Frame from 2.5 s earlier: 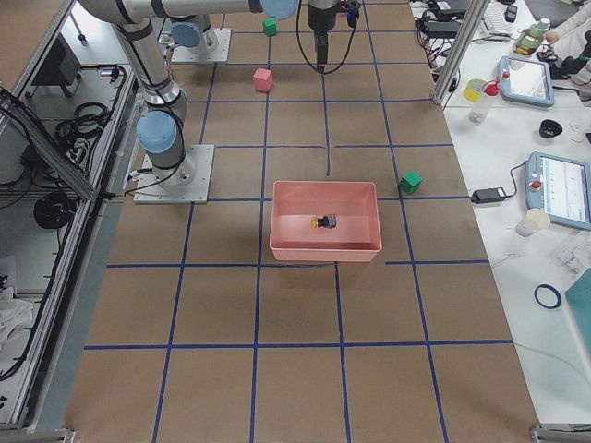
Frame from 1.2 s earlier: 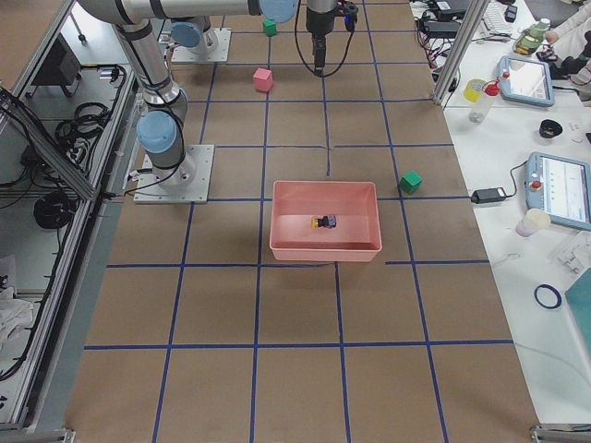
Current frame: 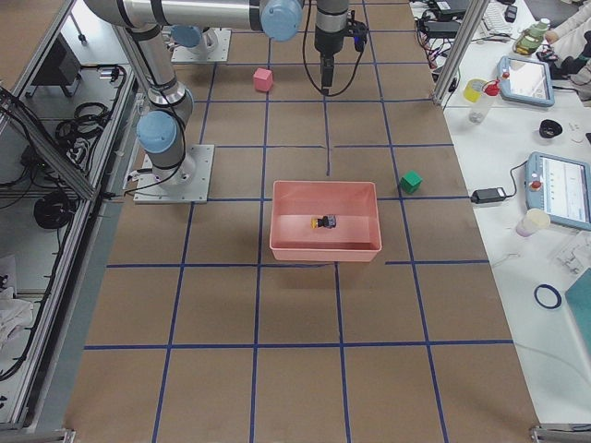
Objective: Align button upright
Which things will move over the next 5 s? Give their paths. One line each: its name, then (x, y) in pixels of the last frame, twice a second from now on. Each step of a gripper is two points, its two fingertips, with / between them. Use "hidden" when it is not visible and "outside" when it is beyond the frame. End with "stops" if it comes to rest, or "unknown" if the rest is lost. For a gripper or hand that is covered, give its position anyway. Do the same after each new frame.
yellow-capped black push button: (324, 221) (324, 221) (324, 221) (324, 221) (324, 222) (325, 223) (326, 221) (332, 201) (346, 155) (355, 115) (351, 100)
robot's right gripper: (324, 73)/(324, 92) (331, 132)/(331, 154) (334, 180)/(332, 202) (330, 201)/(328, 223) (328, 212)/(326, 234) (324, 215)/(322, 236) (321, 222)/(321, 232) (323, 207)/(323, 217) (346, 156)/(347, 165) (353, 110)/(354, 117) (349, 98)/(349, 105)

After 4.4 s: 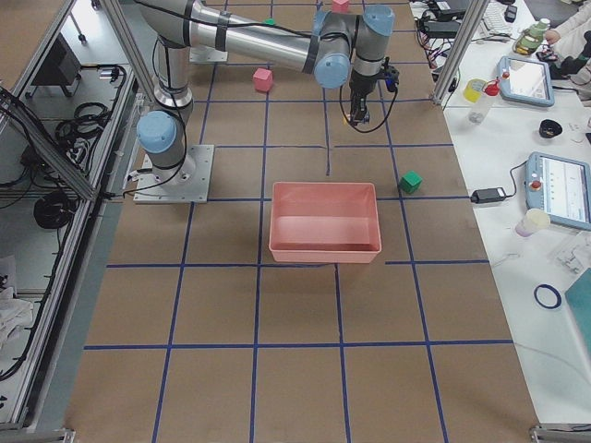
yellow-capped black push button: (356, 118) (352, 103) (348, 97) (346, 96) stops
robot's left gripper: outside outside outside outside outside outside outside/(319, 2) (314, 14)/(317, 27) (309, 38)/(310, 51) (310, 42)/(311, 54) (312, 46)/(312, 58)
robot's right gripper: (353, 115)/(354, 122) (351, 99)/(351, 106) (344, 98)/(344, 104) (342, 94)/(341, 100) (343, 88)/(342, 101) (344, 79)/(346, 94) (345, 80)/(349, 96) (336, 67)/(338, 84) (333, 64)/(335, 82) (328, 63)/(330, 80) (322, 63)/(323, 81)

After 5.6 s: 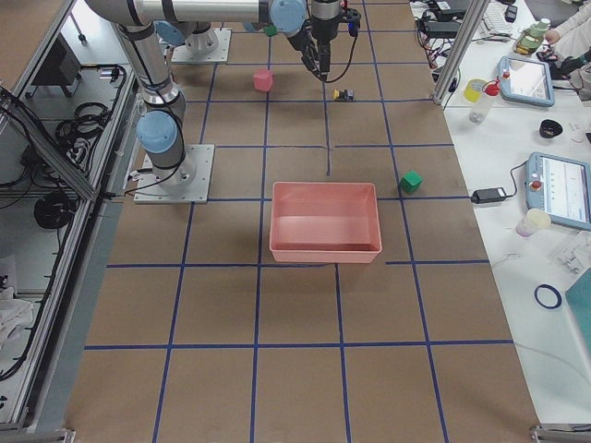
yellow-capped black push button: (344, 95) (344, 95) (344, 95) (344, 95) (344, 95) (345, 91) (347, 86) (347, 82) (339, 83) (331, 83) (325, 86)
robot's left gripper: (319, 60)/(319, 73) (330, 73)/(331, 86) (337, 81)/(338, 94) (339, 86)/(340, 98) (340, 90)/(340, 99) (341, 90)/(341, 96) (344, 85)/(343, 91) (344, 76)/(344, 82) (334, 70)/(334, 76) (323, 76)/(327, 80) (319, 84)/(327, 87)

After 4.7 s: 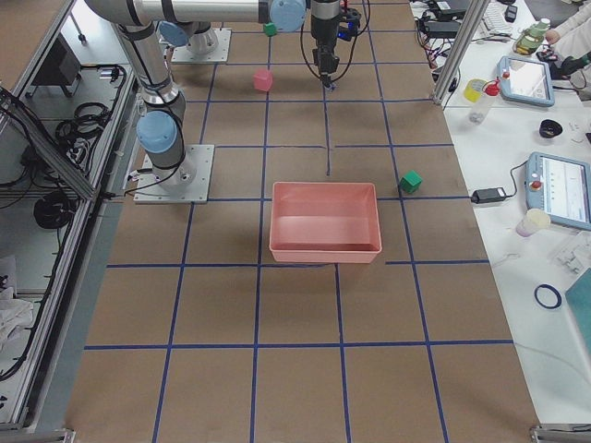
robot's left gripper: (322, 78)/(328, 82) (319, 86)/(327, 88) (322, 84)/(332, 85) (318, 86)/(328, 88) (313, 83)/(333, 87) (323, 65)/(342, 67) (321, 37)/(330, 44) outside/(322, 11) outside stops

